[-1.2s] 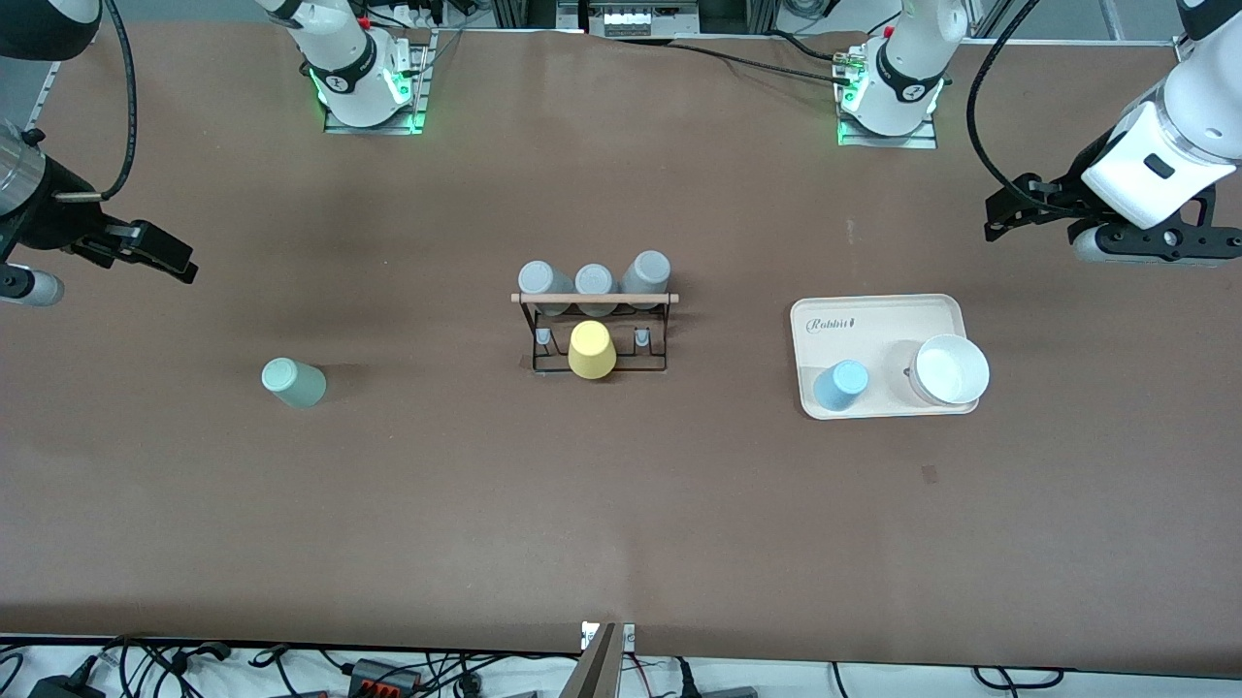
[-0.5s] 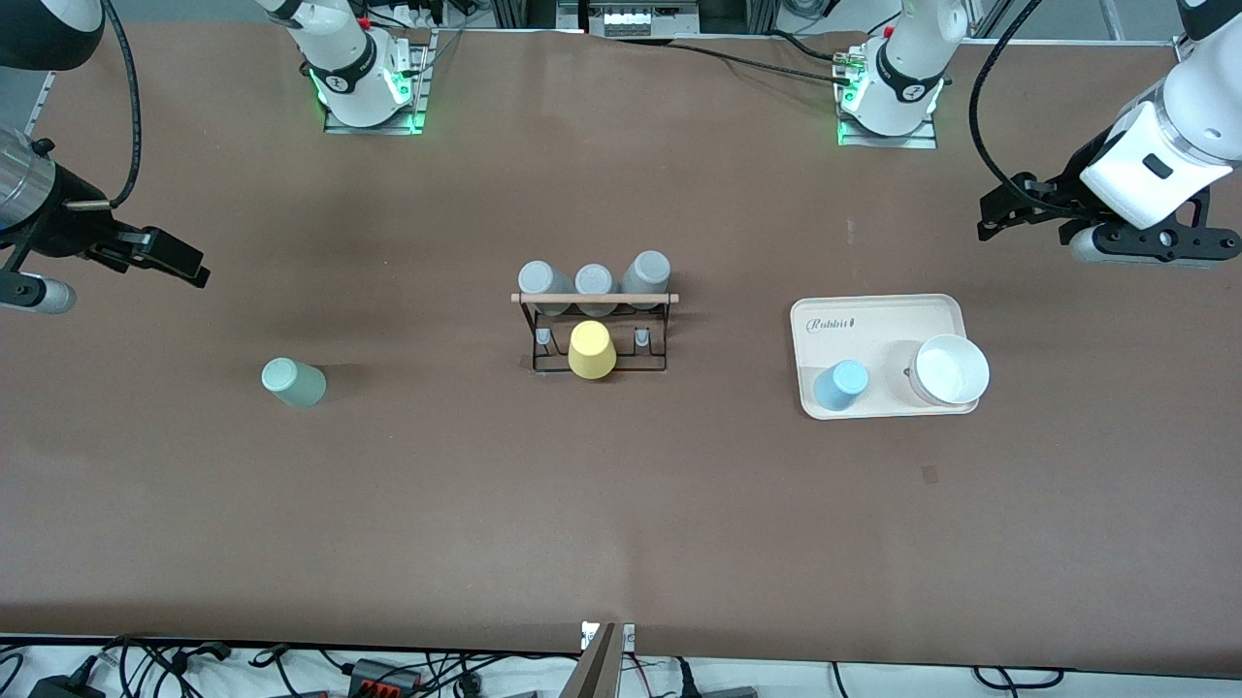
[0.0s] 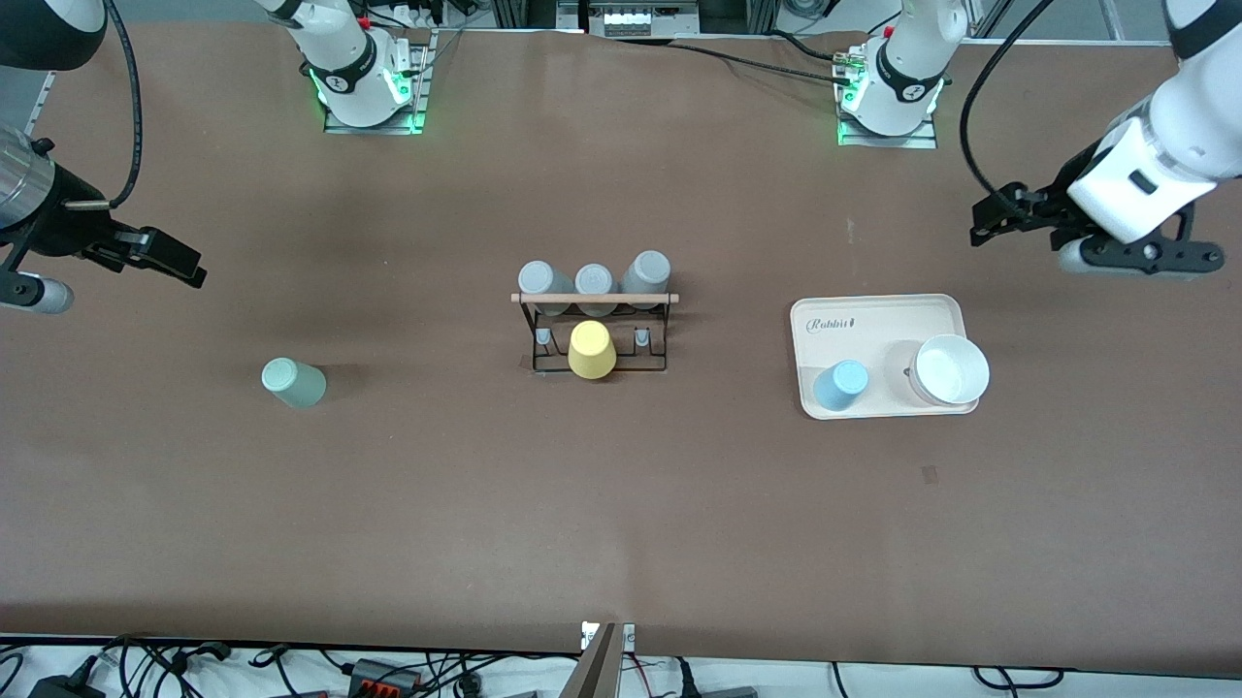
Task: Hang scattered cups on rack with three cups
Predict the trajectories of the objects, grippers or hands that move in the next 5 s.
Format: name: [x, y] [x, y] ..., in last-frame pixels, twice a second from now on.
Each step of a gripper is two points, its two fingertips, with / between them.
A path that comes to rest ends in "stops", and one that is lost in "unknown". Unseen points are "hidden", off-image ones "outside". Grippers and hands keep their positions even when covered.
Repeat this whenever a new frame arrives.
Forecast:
light blue cup: [840, 384] [840, 384] [840, 384] [840, 384] [840, 384] [840, 384] [840, 384] [800, 382] [706, 354] [652, 346] [643, 347]
robot's left gripper: [974, 240]/[1048, 245] [901, 340]/[963, 346] [861, 376]/[916, 381] [833, 373]/[886, 380] [831, 377]/[884, 384] [823, 377]/[872, 384] [829, 380]/[864, 385] [792, 366]/[832, 374] [685, 329]/[727, 330] [640, 330]/[681, 330] [629, 327]/[670, 328]
robot's right gripper: [125, 266]/[197, 280] [123, 262]/[195, 278] [123, 261]/[199, 277] [129, 256]/[199, 282] [139, 257]/[208, 277] [152, 262]/[221, 280] [186, 327]/[253, 333] [224, 371]/[283, 371] [247, 383]/[300, 379] [257, 378]/[307, 374] [265, 380]/[300, 376]

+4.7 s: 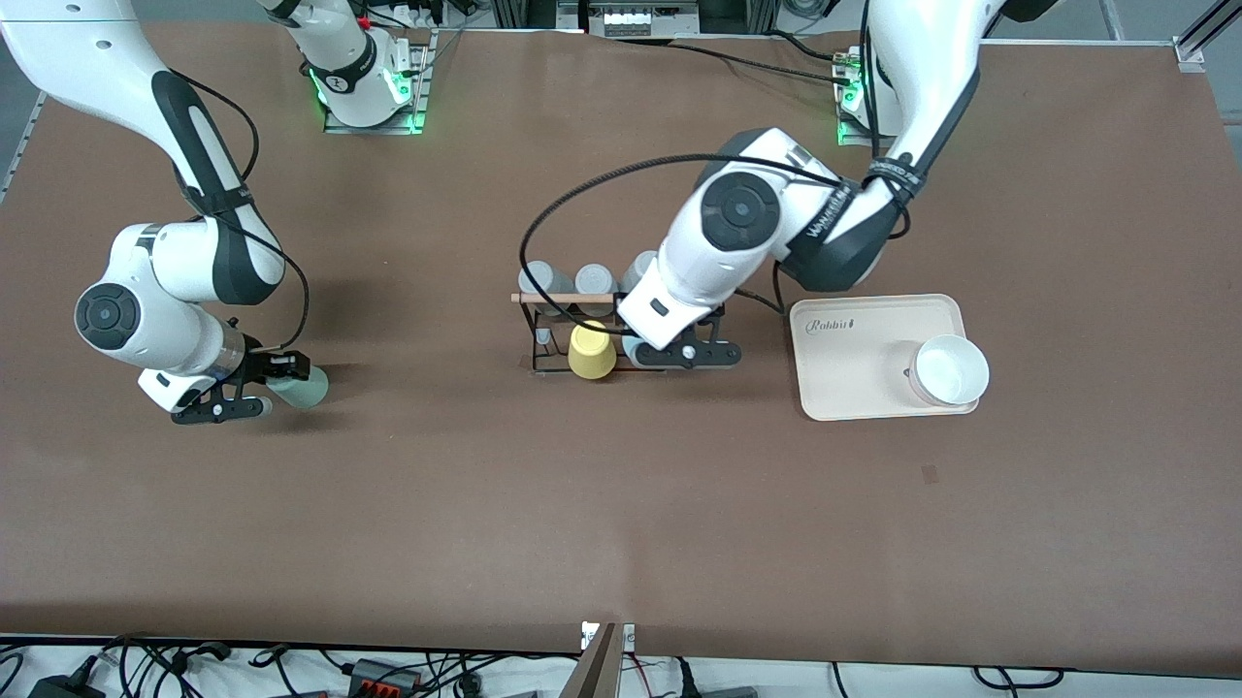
pale green cup: [297, 382] [280, 382] [283, 371] [346, 354] [454, 344] [525, 341] [543, 349] stops
robot's left gripper: [631, 325]/[672, 326] [622, 333]/[662, 333] [627, 332]/[666, 332] [628, 340]/[681, 337] [773, 380]/[834, 362] [936, 291]/[1012, 281] [929, 264]/[1002, 260] [943, 261]/[1017, 257] [947, 261]/[1022, 262] [954, 269]/[1029, 270] [981, 257]/[1059, 254]
robot's right gripper: [265, 379]/[302, 375] [257, 381]/[293, 377] [231, 369]/[272, 364] [302, 349]/[344, 348] [423, 328]/[466, 331] [494, 322]/[535, 326] [518, 329]/[557, 333] [520, 338]/[560, 342] [504, 346]/[562, 353] [313, 358]/[379, 376] [171, 323]/[245, 336]

